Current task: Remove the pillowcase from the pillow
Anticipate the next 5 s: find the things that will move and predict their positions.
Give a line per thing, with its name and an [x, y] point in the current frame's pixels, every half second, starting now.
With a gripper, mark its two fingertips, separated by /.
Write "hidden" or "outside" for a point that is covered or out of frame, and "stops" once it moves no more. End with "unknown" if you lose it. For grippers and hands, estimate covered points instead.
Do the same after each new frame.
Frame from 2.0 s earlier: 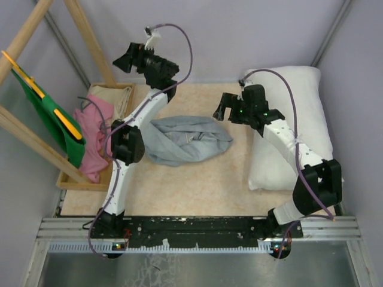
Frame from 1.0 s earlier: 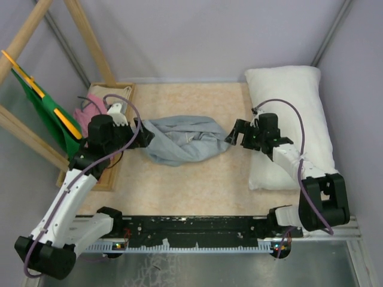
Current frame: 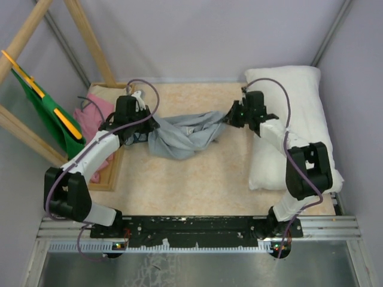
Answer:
blue and grey pillowcase: [181, 133] [182, 130] [185, 132] [187, 132] [186, 132] [184, 133] [177, 137] [171, 139] [167, 142] [166, 142] [161, 142]
robot's left gripper: [158, 126]/[159, 126] [144, 130]/[161, 127] [139, 137]/[157, 134] [148, 150]/[163, 145] [156, 146]/[160, 144] [157, 152]/[157, 152] [153, 162]/[153, 162] [137, 152]/[137, 152] [125, 124]/[146, 121] [154, 153]/[172, 153] [163, 154]/[163, 154]
robot's right gripper: [222, 121]/[222, 121] [210, 105]/[228, 110] [198, 140]/[215, 127] [168, 149]/[174, 138] [168, 150]/[176, 137] [175, 132]/[185, 119] [190, 86]/[206, 78] [206, 77]/[223, 73] [207, 89]/[222, 90] [180, 138]/[193, 129] [176, 144]/[181, 141]

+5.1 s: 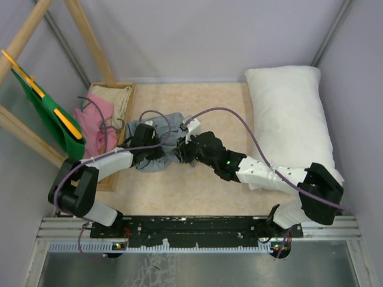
blue and grey pillowcase: [160, 142] [159, 142] [167, 142] [169, 144] [167, 149] [166, 151] [168, 123] [175, 132] [178, 150] stops
robot's left gripper: [163, 154]/[163, 154] [161, 150]/[161, 150] [152, 155]/[152, 155] [147, 159]/[147, 159] [145, 163]/[145, 163] [143, 164]/[143, 164] [147, 122]/[147, 122] [141, 163]/[159, 163] [144, 115]/[162, 113] [149, 93]/[166, 93] [172, 111]/[188, 116]
robot's right gripper: [173, 148]/[177, 145] [182, 152]/[187, 149] [218, 111]/[224, 111] [217, 107]/[234, 106] [220, 133]/[232, 141] [209, 136]/[215, 142] [201, 78]/[201, 78] [212, 161]/[227, 160] [228, 114]/[242, 117] [232, 119]/[246, 121] [235, 122]/[241, 123]

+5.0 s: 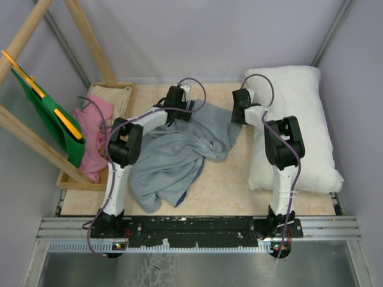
blue and grey pillowcase: [178, 150] [186, 161] [197, 172] [198, 169] [199, 169] [186, 146] [186, 151] [187, 153] [187, 154] [187, 154] [187, 138]
robot's left gripper: [172, 111]/[187, 116] [175, 138]/[190, 137] [183, 120]/[199, 119] [194, 124]/[208, 129] [212, 154]/[212, 154] [160, 102]/[160, 102] [179, 122]/[185, 123] [166, 113]/[185, 118] [178, 143]/[187, 145] [182, 150]/[187, 151] [162, 101]/[162, 101]
robot's right gripper: [235, 122]/[240, 123] [229, 118]/[229, 118] [243, 104]/[243, 104] [267, 103]/[267, 103] [265, 109]/[265, 109] [238, 96]/[238, 96] [253, 110]/[253, 110] [252, 118]/[252, 118] [252, 119]/[252, 119] [252, 118]/[252, 118] [259, 95]/[259, 95]

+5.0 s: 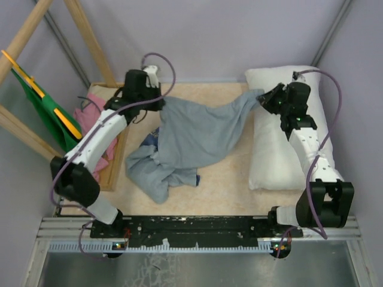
blue and grey pillowcase: [187, 140] [188, 107] [188, 90] [203, 208] [191, 145] [191, 187] [193, 150] [196, 112] [194, 108] [193, 104] [193, 101]
robot's left gripper: [165, 105]/[165, 105] [118, 66]/[118, 66] [64, 44]/[64, 44] outside [85, 34]/[85, 34] [150, 94]/[150, 94] [148, 48]/[148, 48] [148, 66]/[148, 66] [141, 60]/[141, 60] [130, 50]/[130, 50] [127, 44]/[127, 44]
robot's right gripper: [258, 97]/[258, 97] [265, 57]/[265, 57] [301, 21]/[301, 21] outside [315, 36]/[315, 36] [244, 84]/[244, 84] [243, 43]/[243, 43] [241, 61]/[241, 61] [243, 57]/[243, 57] [248, 49]/[248, 49] [251, 47]/[251, 47]

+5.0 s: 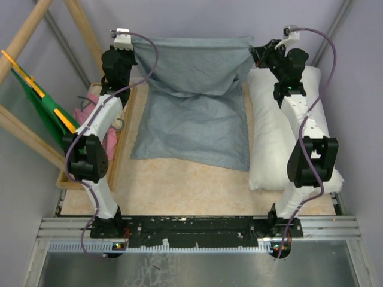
blue and grey pillowcase: [193, 101] [193, 111] [193, 126] [193, 126] [193, 129] [193, 129] [192, 130] [192, 130] [192, 131] stops
robot's left gripper: [127, 44]/[127, 44] [125, 51]/[125, 51] [134, 104]/[134, 104] [129, 89]/[129, 89] [134, 118]/[134, 118] [128, 142]/[133, 140] [134, 99]/[154, 99] [148, 144]/[165, 144] [139, 154]/[157, 152] [182, 108]/[193, 109] [194, 120]/[200, 120]
robot's right gripper: [251, 48]/[251, 48] [255, 54]/[255, 54] [247, 111]/[247, 111] [255, 85]/[255, 85] [252, 128]/[252, 128] [249, 140]/[253, 143] [217, 100]/[230, 101] [217, 153]/[223, 153] [228, 152]/[233, 153] [219, 132]/[220, 132] [225, 151]/[225, 151]

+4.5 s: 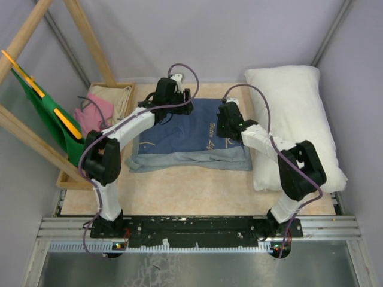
robot's left gripper: [181, 108]/[193, 108] [194, 121]/[200, 121] [183, 116]/[188, 115] [179, 115]/[185, 115] [179, 115]/[185, 115] [178, 115]/[184, 115] [175, 115]/[181, 115] [173, 115]/[180, 116] [173, 115]/[180, 115] [161, 105]/[178, 105] [146, 152]/[162, 152]
robot's right gripper: [220, 131]/[220, 131] [225, 151]/[225, 151] [245, 166]/[245, 166] [232, 144]/[242, 144] [233, 152]/[241, 151] [243, 153]/[243, 153] [242, 157]/[257, 158] [206, 142]/[215, 141] [205, 180]/[214, 175] [209, 117]/[209, 117] [212, 126]/[212, 126]

